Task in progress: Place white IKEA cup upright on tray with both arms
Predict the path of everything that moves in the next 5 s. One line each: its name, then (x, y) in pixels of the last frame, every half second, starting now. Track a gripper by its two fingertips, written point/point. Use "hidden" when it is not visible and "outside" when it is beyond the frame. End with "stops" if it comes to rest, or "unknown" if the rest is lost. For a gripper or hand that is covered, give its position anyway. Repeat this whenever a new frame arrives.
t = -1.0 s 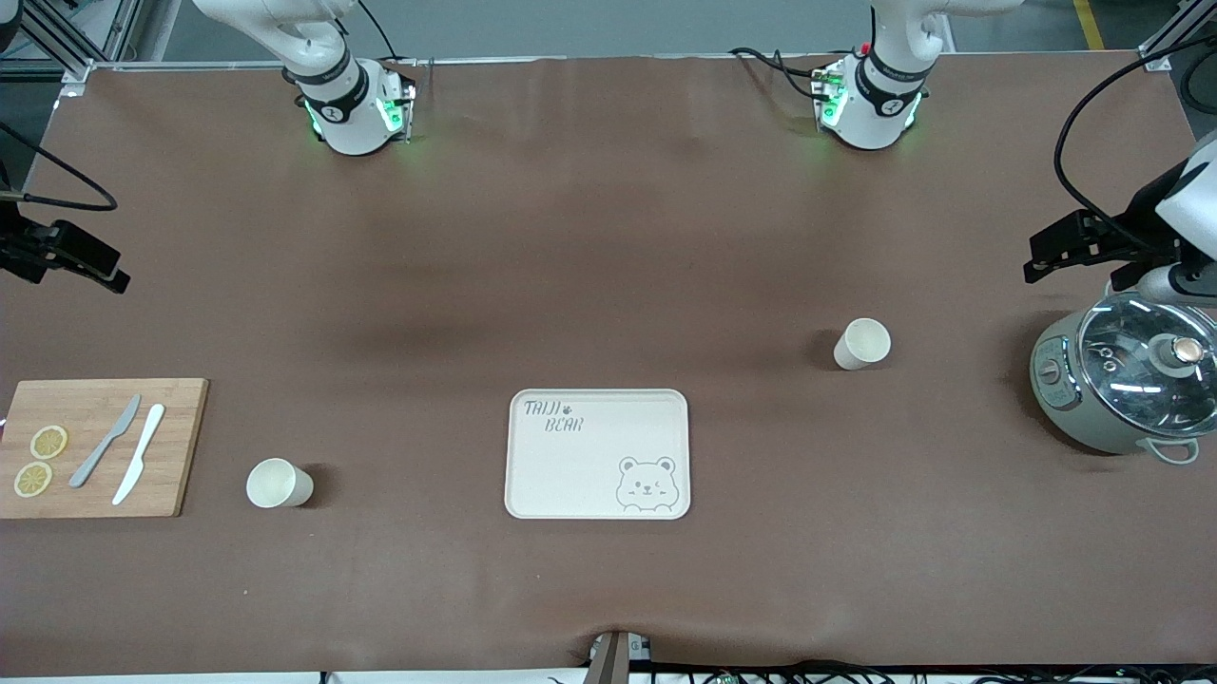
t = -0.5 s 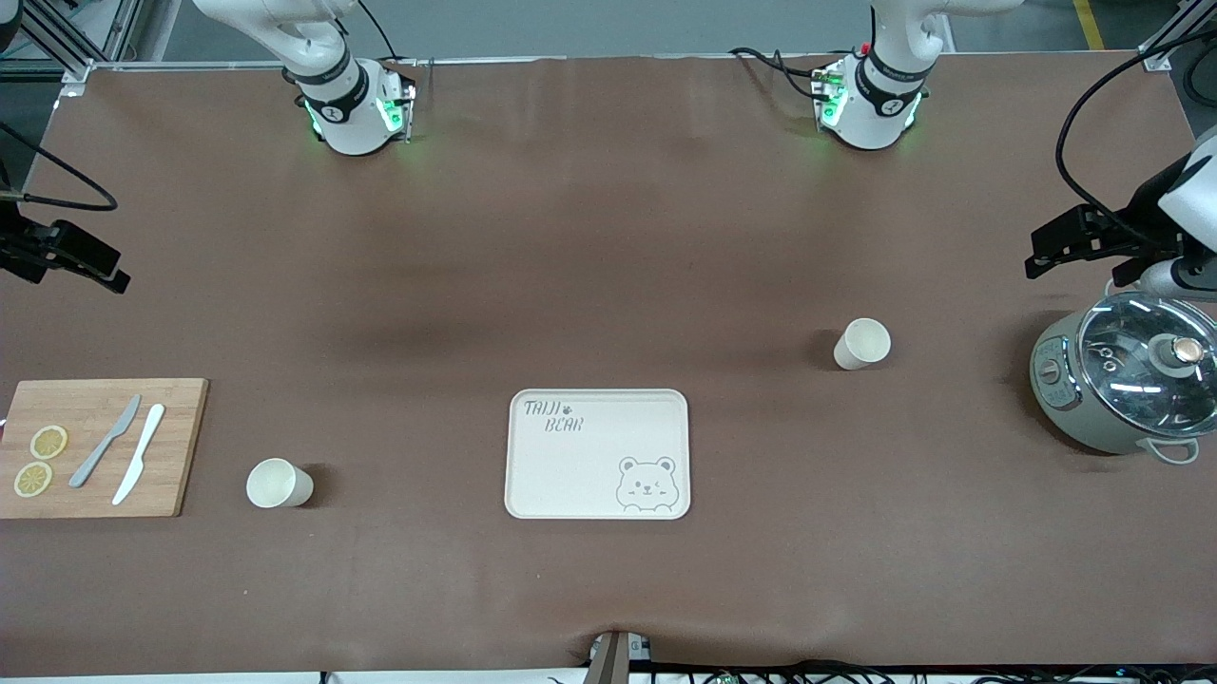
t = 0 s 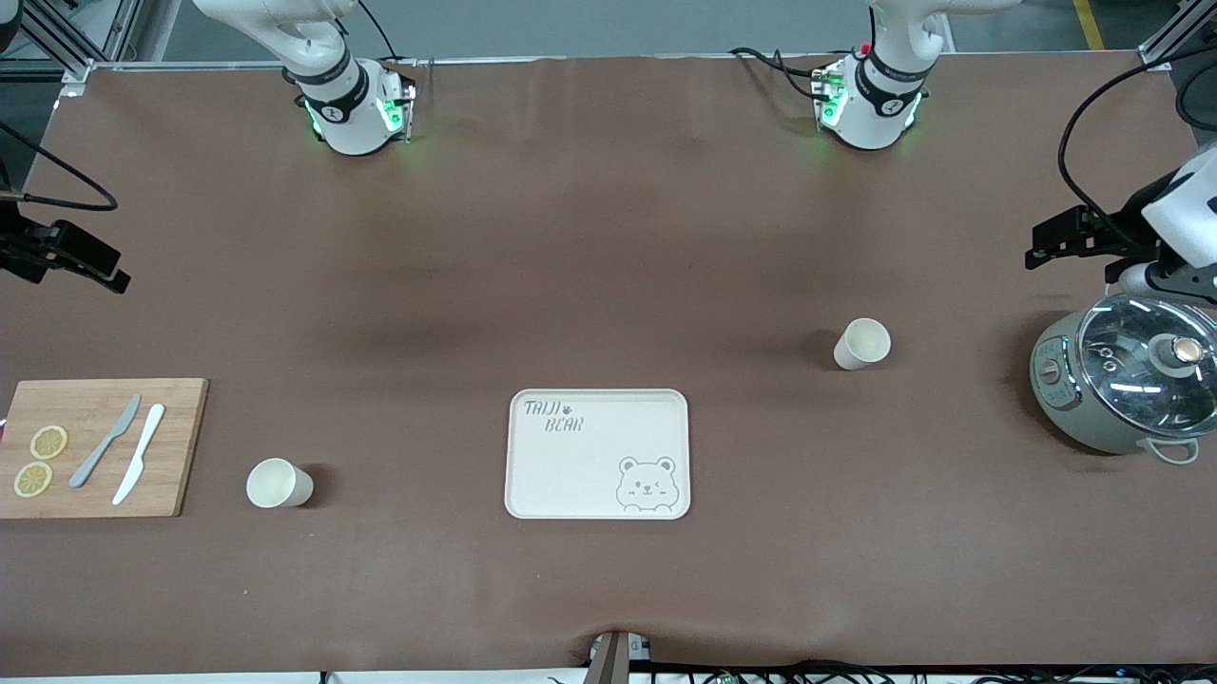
white cup: (861, 344) (861, 344) (861, 344) (861, 344) (861, 344) (861, 344) (856, 347) (829, 362) (802, 376) (748, 389) (683, 401)
robot's left gripper: (1029, 264)/(1103, 276) (981, 264)/(1044, 278) (933, 296)/(991, 307) (884, 336)/(938, 345) (861, 347)/(913, 355) (858, 345)/(908, 353) (864, 350)/(899, 355) (881, 359)/(883, 359) (839, 381)/(840, 382) (751, 398)/(753, 398) (687, 399)/(689, 398)
robot's right gripper: (47, 277)/(124, 286) (47, 277)/(124, 286) (47, 277)/(124, 286) (47, 277)/(124, 286) (47, 277)/(124, 286) (50, 287)/(126, 296) (114, 344)/(182, 352) (170, 390)/(231, 397) (206, 429)/(262, 436) (237, 463)/(293, 466) (266, 484)/(320, 486)

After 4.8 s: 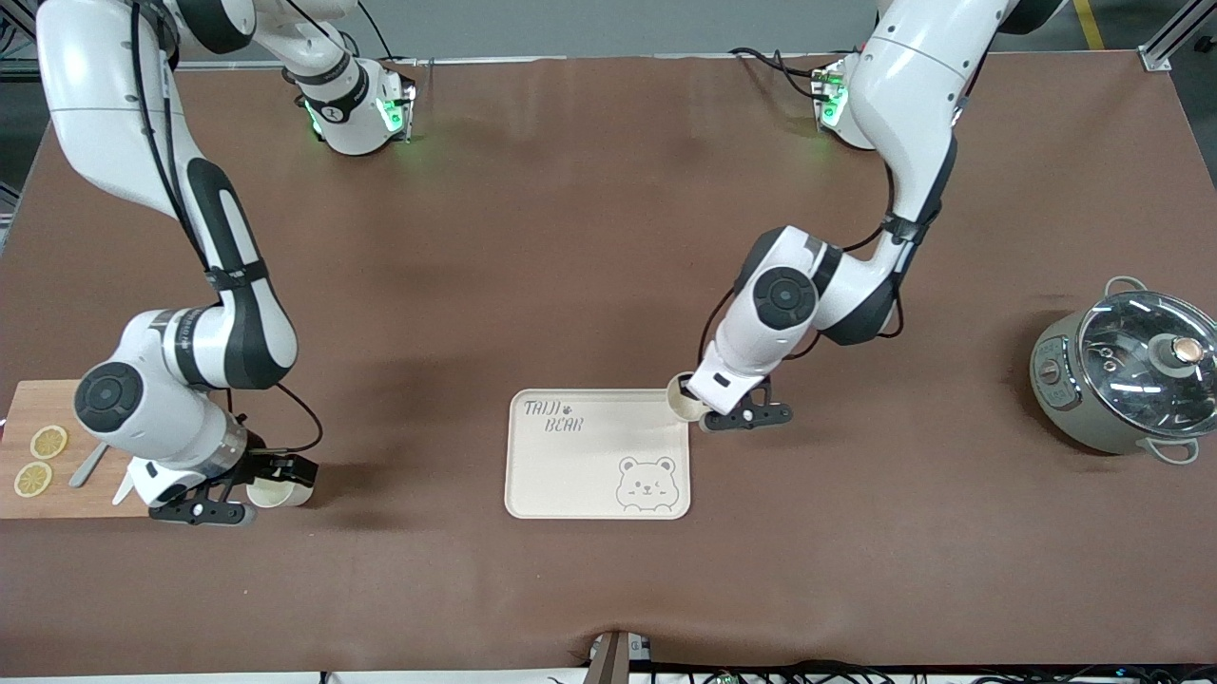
white cup: (690, 397) (666, 410) (652, 423) stops
white cup: (280, 483) (280, 483) (280, 483) (276, 490) (294, 504) (353, 504) hidden hidden hidden hidden hidden
robot's left gripper: (703, 400)/(705, 400) (668, 408)/(670, 407) (668, 427)/(670, 427) (663, 430)/(675, 428) (651, 438)/(699, 431) (688, 448)/(742, 436) (761, 450)/(821, 450) (853, 449)/(919, 453) (963, 389)/(1038, 397) (981, 309)/(1058, 318) (1026, 251)/(1109, 262)
robot's right gripper: (255, 479)/(310, 482) (276, 487)/(328, 489) (285, 493)/(306, 493) (284, 501)/(286, 501) (301, 513)/(303, 513) (369, 509)/(372, 508) (452, 493)/(454, 493) (530, 477)/(532, 476) (551, 462)/(553, 461) (543, 463)/(562, 461) (512, 472)/(568, 465)

